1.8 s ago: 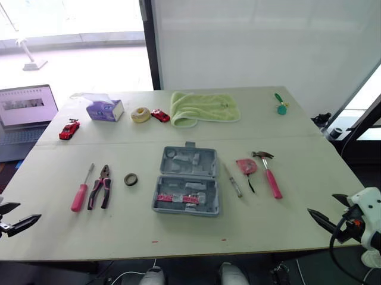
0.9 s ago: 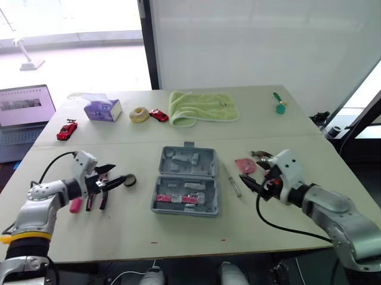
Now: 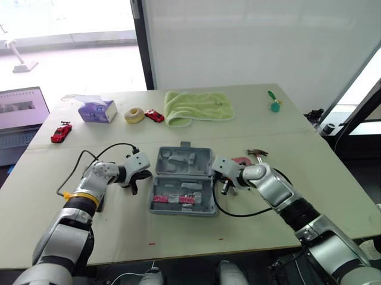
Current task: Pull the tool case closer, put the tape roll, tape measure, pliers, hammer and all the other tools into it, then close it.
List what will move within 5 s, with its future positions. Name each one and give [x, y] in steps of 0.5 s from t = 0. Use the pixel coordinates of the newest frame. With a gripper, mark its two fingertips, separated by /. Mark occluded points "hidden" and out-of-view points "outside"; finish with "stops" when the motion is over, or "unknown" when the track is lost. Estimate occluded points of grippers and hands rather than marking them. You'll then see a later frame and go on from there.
grey tool case: [186, 180] [185, 179] [183, 203] [182, 222] [184, 229] stops
left gripper: [152, 173]/[151, 175] [159, 173]/[158, 175] [153, 198]/[152, 201] [150, 218]/[148, 221] [151, 223]/[149, 226] [153, 223]/[151, 226] [93, 200]/[94, 202] [3, 216]/[30, 220] [46, 184]/[68, 193] [85, 161]/[102, 175] [108, 169]/[115, 187]
right gripper: [214, 175]/[213, 179] [211, 173]/[210, 176] [210, 190]/[209, 194] [210, 205]/[209, 210] [213, 213]/[211, 217] [217, 214]/[216, 219] [274, 206]/[270, 211] [336, 200]/[312, 216] [283, 185]/[265, 205] [237, 172]/[223, 195] [212, 170]/[203, 195]

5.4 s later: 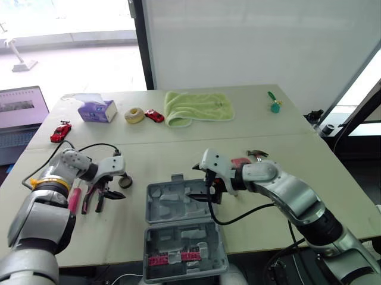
black tape roll: [130, 180] [132, 178] [134, 176] [140, 178] [156, 192] stops
left gripper: [127, 175]/[126, 197] [130, 174]/[129, 191] [132, 173]/[132, 184] [140, 176]/[139, 183] [156, 190]/[154, 197] [156, 191]/[155, 199] [157, 188]/[154, 195] [162, 185]/[157, 198] [163, 182]/[159, 195] [162, 180]/[161, 191] [161, 180]/[163, 191]

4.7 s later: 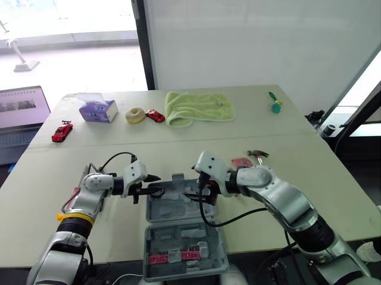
pink tape measure: [245, 166] [245, 166] [245, 166] [245, 166] [245, 166] [245, 166] [245, 166] [245, 166] [245, 166] [245, 167] [253, 192]
left gripper: [161, 179]/[162, 189] [161, 181]/[164, 192] [163, 166]/[166, 175] [61, 204]/[74, 216] [6, 224]/[26, 237] [79, 215]/[94, 232] [140, 199]/[149, 229] [153, 197]/[160, 229] [153, 198]/[161, 230] [153, 198]/[161, 231] [156, 198]/[163, 231]
right gripper: [192, 168]/[183, 194] [190, 169]/[182, 195] [198, 164]/[190, 190] [286, 183]/[267, 203] [338, 196]/[314, 212] [313, 197]/[288, 211] [276, 183]/[254, 186] [260, 177]/[238, 178] [250, 177]/[240, 178] [251, 178]/[247, 179] [259, 203]/[256, 204]

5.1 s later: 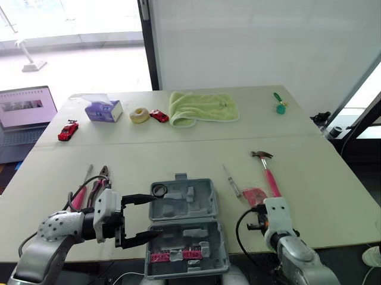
pink tape measure: [255, 198] [255, 235] [254, 237] [254, 237] [253, 237] [253, 236] [244, 222] [228, 201] [214, 185] [203, 189] [200, 191]
left gripper: [157, 198]/[164, 231] [161, 195]/[165, 229] [163, 198]/[166, 231] [162, 201]/[165, 235] [162, 205]/[166, 238] [162, 209]/[167, 243] [159, 205]/[165, 238] [154, 196]/[161, 225] [151, 189]/[158, 216] [153, 189]/[162, 217] [145, 189]/[156, 216]
right gripper: [261, 210]/[258, 210] [261, 248]/[258, 248] [262, 250]/[258, 250] [270, 241]/[267, 259] [251, 221]/[273, 255] [245, 223]/[265, 250] [236, 212]/[251, 234] [225, 192]/[233, 211] [214, 177]/[216, 194] [203, 181]/[204, 198] [200, 182]/[202, 199]

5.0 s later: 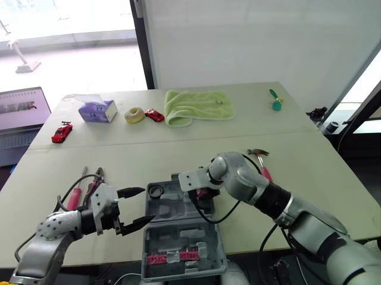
left gripper: [145, 189]/[156, 216] [151, 191]/[161, 218] [151, 190]/[161, 217] [151, 193]/[161, 220] [151, 193]/[161, 220] [151, 192]/[160, 219] [151, 192]/[160, 219] [151, 193]/[160, 220] [141, 194]/[151, 220] [92, 199]/[107, 221] [43, 204]/[62, 221]
right gripper: [200, 182]/[202, 199] [199, 178]/[199, 201] [201, 176]/[201, 201] [201, 179]/[199, 193] [201, 177]/[198, 189] [201, 174]/[198, 186] [202, 179]/[198, 189] [202, 184]/[199, 193] [211, 188]/[208, 197] [261, 199]/[250, 212] [312, 210]/[293, 227]

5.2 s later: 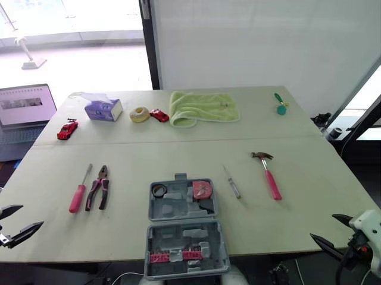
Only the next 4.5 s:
pink and black pliers: [99, 188] [99, 188] [99, 188] [99, 188] [99, 188] [100, 188] [102, 187] [104, 187] [121, 178] [144, 184]
left gripper: [24, 205]/[44, 221] [49, 193]/[72, 205] [84, 175]/[110, 180] [89, 177]/[113, 180] [95, 179]/[117, 181] [98, 180]/[118, 182] [100, 180]/[117, 182] [102, 180]/[117, 183] [127, 169]/[133, 180] [153, 175]/[152, 191]
right gripper: [332, 215]/[310, 233] [283, 195]/[264, 216] [205, 171]/[193, 199] [204, 171]/[191, 198] [200, 180]/[191, 210] [197, 183]/[192, 216] [199, 180]/[193, 212] [201, 176]/[195, 208] [197, 169]/[196, 201] [180, 167]/[179, 194]

